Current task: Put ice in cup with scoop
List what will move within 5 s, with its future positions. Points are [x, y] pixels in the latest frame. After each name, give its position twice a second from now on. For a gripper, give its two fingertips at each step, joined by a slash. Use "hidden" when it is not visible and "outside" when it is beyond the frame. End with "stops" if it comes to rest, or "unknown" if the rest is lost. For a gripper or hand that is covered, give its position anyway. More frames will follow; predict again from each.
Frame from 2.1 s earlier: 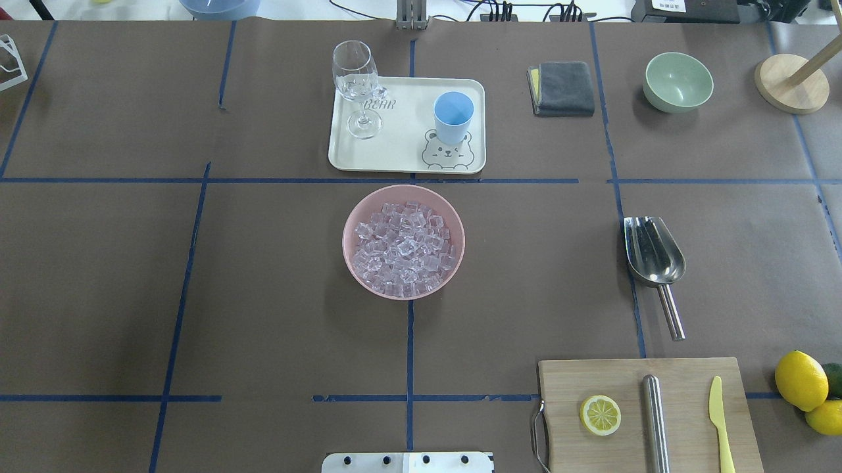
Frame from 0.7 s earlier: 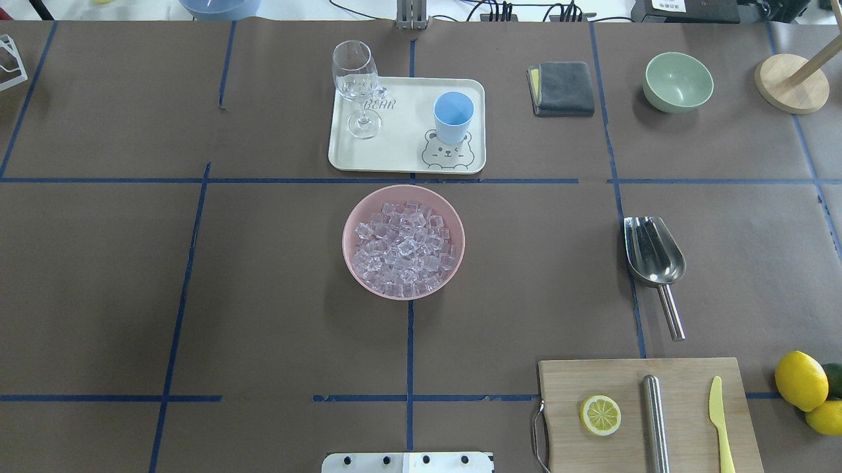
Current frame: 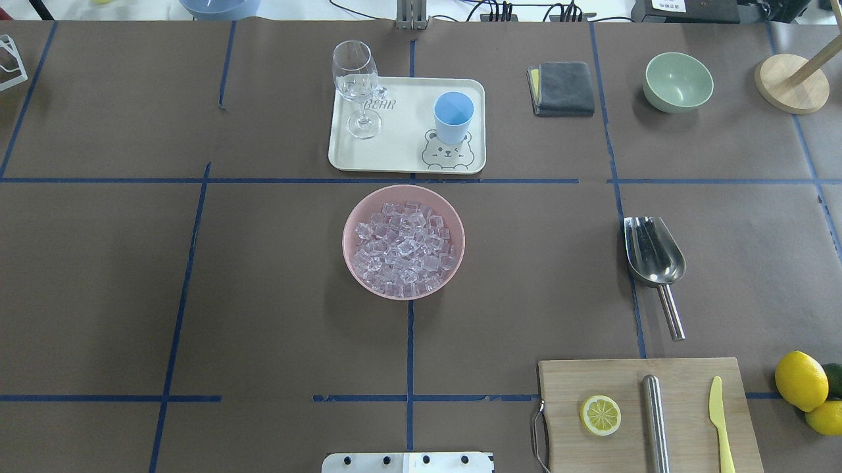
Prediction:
robot's left gripper: outside outside [105, 108]/[118, 152] [195, 167]/[197, 214] [278, 211]/[275, 258] [320, 225]/[316, 271] [338, 233]/[334, 279] [349, 236]/[347, 282] stops
robot's right gripper: outside outside outside outside outside outside outside outside [746, 209]/[793, 208] [707, 270]/[757, 272] [683, 307]/[735, 310]

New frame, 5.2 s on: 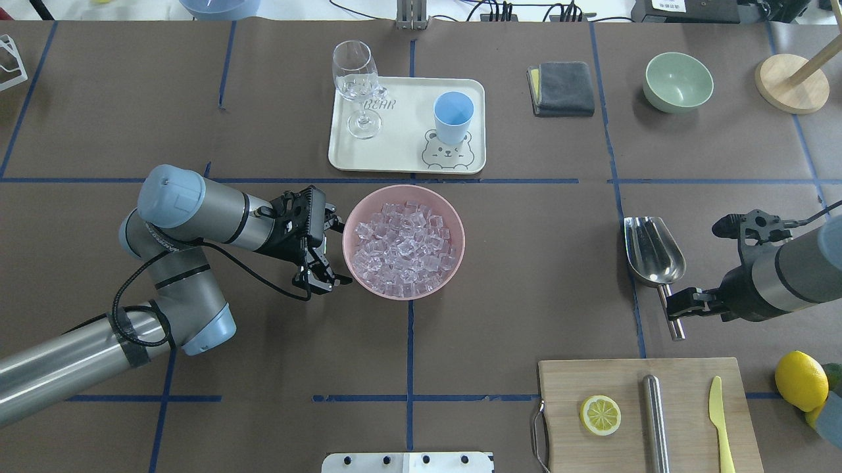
metal scoop: [657, 265] [657, 265] [657, 265] [653, 258] [646, 244] [627, 231] [583, 220] [542, 214] [517, 231] [510, 246] hidden
robot's right gripper: [668, 315]/[718, 316] [645, 316]/[689, 316] [645, 327]/[682, 325] [658, 328]/[669, 327] [660, 313]/[671, 312] [663, 291]/[671, 285] [641, 276]/[650, 269] [591, 269]/[600, 260] [588, 281]/[597, 269] [575, 278]/[582, 264] [537, 270]/[544, 256]

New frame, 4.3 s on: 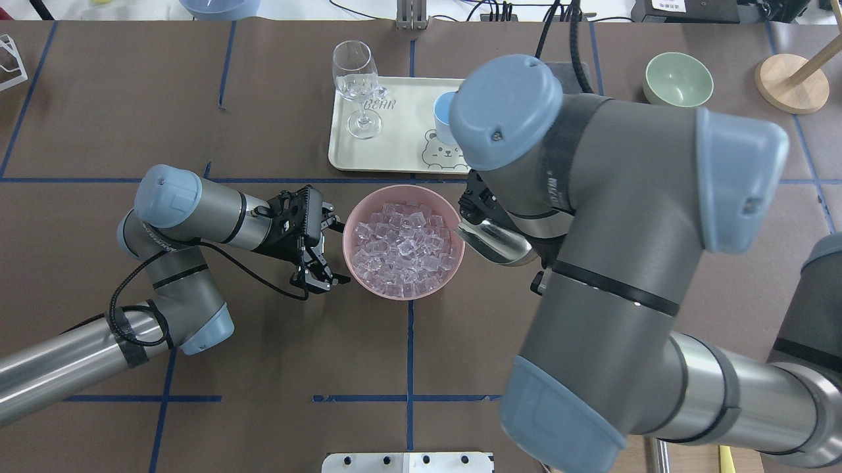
metal scoop: [510, 246] hidden hidden hidden hidden hidden hidden [409, 252] stops
portion of clear ice cubes: [401, 244] hidden hidden hidden hidden hidden hidden [376, 238] stops
robot's right gripper: [584, 282]/[592, 268] [552, 272]/[559, 258] [530, 273]/[536, 259] [523, 282]/[529, 269] [519, 291]/[525, 278] [505, 286]/[511, 273] [495, 282]/[501, 270] [486, 279]/[491, 268] [495, 282]/[499, 270] stops

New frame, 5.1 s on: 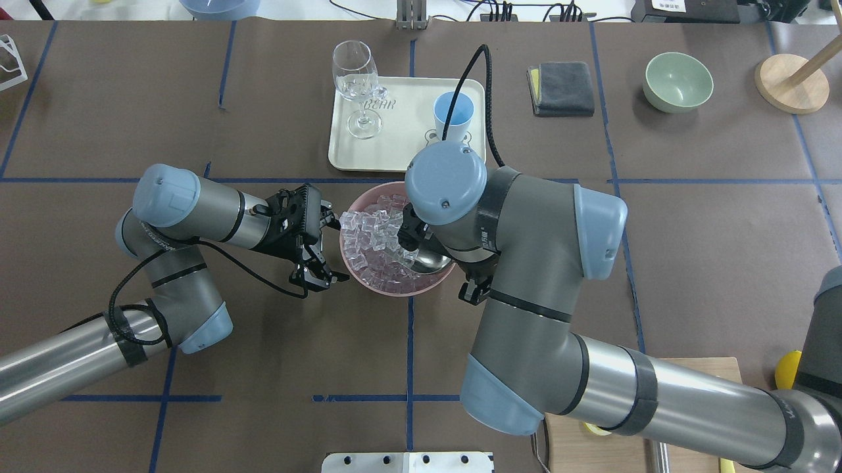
metal scoop: [413, 252] [427, 228] [441, 204] [459, 174] [477, 128] [479, 100] hidden hidden hidden hidden hidden
portion of clear ice cubes: [376, 233] [393, 208] [410, 184] [431, 154] [455, 113] [462, 89] hidden hidden hidden hidden hidden
robot's right gripper: [493, 284]/[498, 273] [498, 278]/[503, 266] [502, 261]/[509, 251] [509, 240]/[519, 232] [518, 194]/[529, 187] [510, 171]/[521, 166] [520, 173]/[532, 167] [524, 177]/[535, 170] [528, 180]/[539, 172] [544, 173]/[553, 164] [551, 160]/[560, 150]

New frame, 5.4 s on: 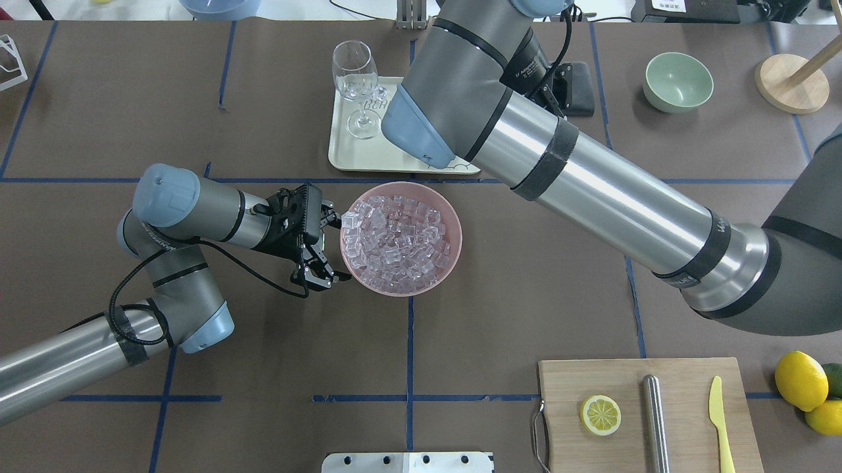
metal scoop: hidden hidden hidden hidden hidden [620, 101] [666, 139] [683, 183] [678, 224] [673, 252] [667, 264]
robot's right gripper: [553, 155]/[561, 145] [556, 153]/[564, 143] [556, 151]/[565, 141] [554, 136]/[563, 127] [571, 119]/[582, 111] [637, 164]/[651, 158] [694, 218]/[710, 216] [693, 274]/[708, 273] [683, 309]/[696, 309] [676, 326]/[688, 325] [673, 337]/[685, 337]

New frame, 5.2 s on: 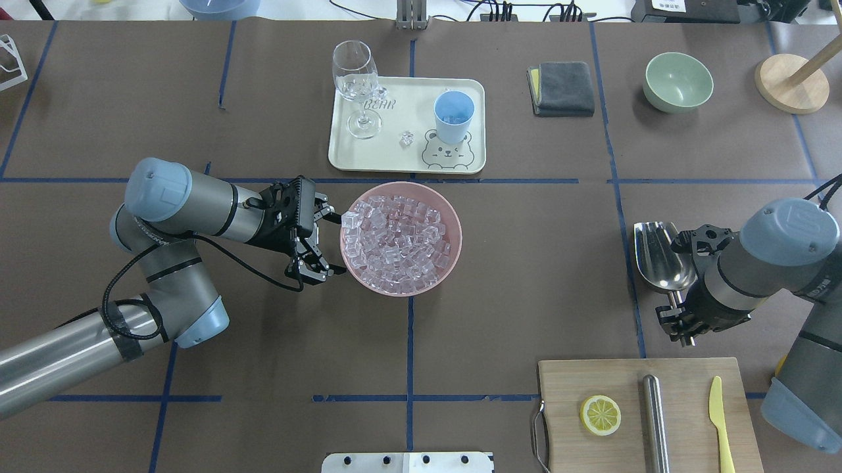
robot's left gripper: [343, 226]/[342, 272] [343, 226]/[342, 273] [343, 226]/[341, 272] [341, 223]/[340, 270] [323, 214]/[323, 261] [271, 180]/[274, 225] [172, 132]/[182, 172] [27, 87]/[55, 120] outside outside outside
robot's right gripper: [671, 337]/[683, 337] [655, 335]/[686, 333] [638, 304]/[689, 302] [688, 236]/[741, 229] [825, 218]/outside outside outside stops

